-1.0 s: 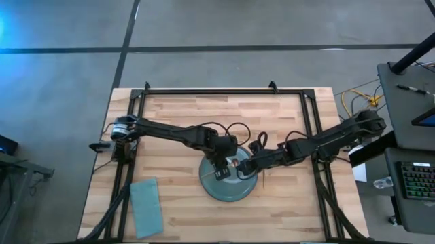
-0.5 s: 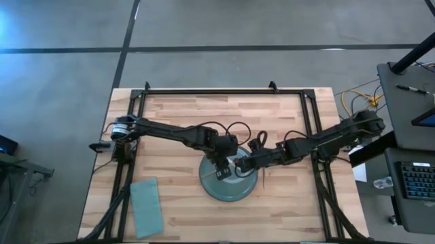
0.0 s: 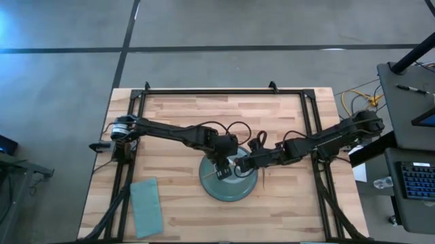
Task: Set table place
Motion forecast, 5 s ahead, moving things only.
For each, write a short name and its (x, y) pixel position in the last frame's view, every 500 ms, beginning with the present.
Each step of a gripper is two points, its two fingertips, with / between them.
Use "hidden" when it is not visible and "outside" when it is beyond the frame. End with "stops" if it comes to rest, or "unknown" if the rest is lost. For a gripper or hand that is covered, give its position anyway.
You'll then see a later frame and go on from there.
gold spoon: (223, 169) (226, 168) (228, 167) (229, 167) (229, 167) (230, 167) (231, 167) (231, 168) (229, 168) (227, 169) (225, 170)
robot's left gripper: (228, 167)/(228, 167) (226, 166)/(226, 167) (225, 165)/(225, 166) (225, 165)/(225, 166) (224, 165)/(225, 166) (224, 162)/(224, 163) (224, 161)/(224, 162) (218, 161)/(218, 162) (212, 162)/(213, 163) (209, 160)/(209, 161) (203, 157)/(204, 158)
robot's right gripper: (236, 163)/(238, 163) (241, 162)/(241, 162) (243, 161)/(243, 161) (243, 161)/(245, 161) (247, 162)/(250, 161) (244, 156)/(247, 155) (256, 151)/(257, 151) (252, 154)/(252, 154) (248, 160)/(248, 160) (242, 162)/(242, 162) (253, 156)/(253, 156)

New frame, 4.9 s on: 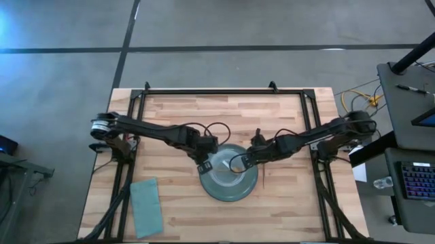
robot's left gripper: (205, 157)/(206, 158) (202, 152)/(203, 153) (199, 148)/(199, 150) (195, 151)/(194, 153) (182, 145)/(181, 146) (179, 148)/(178, 149) (179, 154)/(178, 155) (179, 156)/(179, 157) stops
robot's right gripper: (251, 158)/(251, 158) (253, 147)/(253, 147) (254, 138)/(254, 138) (265, 154)/(265, 154) (286, 144)/(286, 144) (288, 147)/(288, 147) (281, 144)/(281, 144) stops

